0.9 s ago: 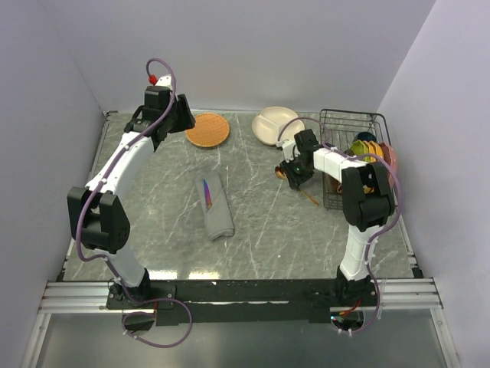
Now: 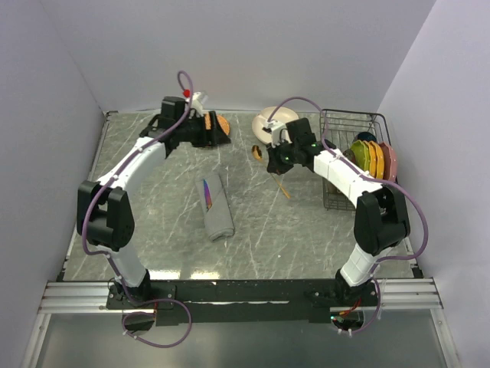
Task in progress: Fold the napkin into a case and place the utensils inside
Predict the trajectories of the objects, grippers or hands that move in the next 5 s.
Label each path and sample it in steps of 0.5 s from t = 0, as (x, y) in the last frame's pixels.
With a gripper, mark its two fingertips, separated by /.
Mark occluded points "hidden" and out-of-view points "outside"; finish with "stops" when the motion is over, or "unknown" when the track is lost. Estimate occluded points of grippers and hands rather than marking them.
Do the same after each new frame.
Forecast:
gold spoon: (270, 171) (264, 177) (261, 179) (251, 173) (250, 172) (246, 168) (240, 166) (212, 172) (203, 175) (204, 178) (206, 183)
robot's left gripper: (216, 142)/(230, 141) (238, 154)/(250, 153) (246, 156)/(246, 156) (238, 152)/(238, 152) (237, 145)/(240, 146) (231, 141)/(233, 142) (222, 139)/(222, 139) (196, 147)/(196, 147) (194, 149)/(194, 149) (196, 152)/(196, 152) (199, 156)/(199, 156)
robot's right gripper: (268, 170)/(268, 170) (260, 173)/(260, 173) (254, 176)/(262, 171) (251, 176)/(258, 174) (248, 181)/(248, 181) (244, 177)/(244, 177) (239, 174)/(246, 176) (252, 190)/(256, 187) (248, 221)/(248, 221) (231, 232)/(231, 232) (229, 238)/(229, 238)

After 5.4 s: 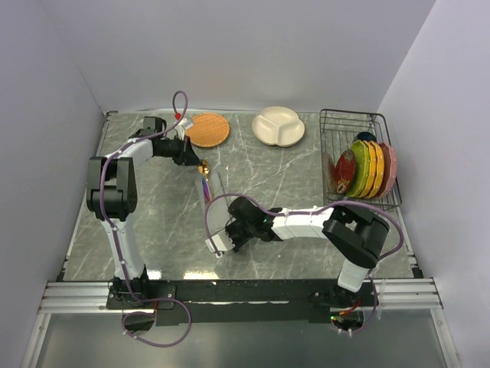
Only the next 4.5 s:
gold spoon: (208, 187) (211, 194) (211, 196) stops
robot's left gripper: (203, 164)/(203, 164) (206, 172)/(206, 172) (208, 175)/(208, 175) (209, 176)/(210, 176) (207, 172)/(213, 175) (181, 140)/(191, 144) (172, 184)/(181, 188) (196, 178)/(203, 183) (194, 150)/(208, 159) (169, 157)/(191, 167)
robot's right gripper: (227, 236)/(227, 236) (225, 234)/(225, 234) (224, 233)/(224, 233) (223, 233)/(223, 233) (223, 233)/(223, 233) (223, 236)/(222, 233) (242, 201)/(244, 194) (262, 193)/(266, 188) (260, 176)/(278, 163) (284, 172)/(307, 165)

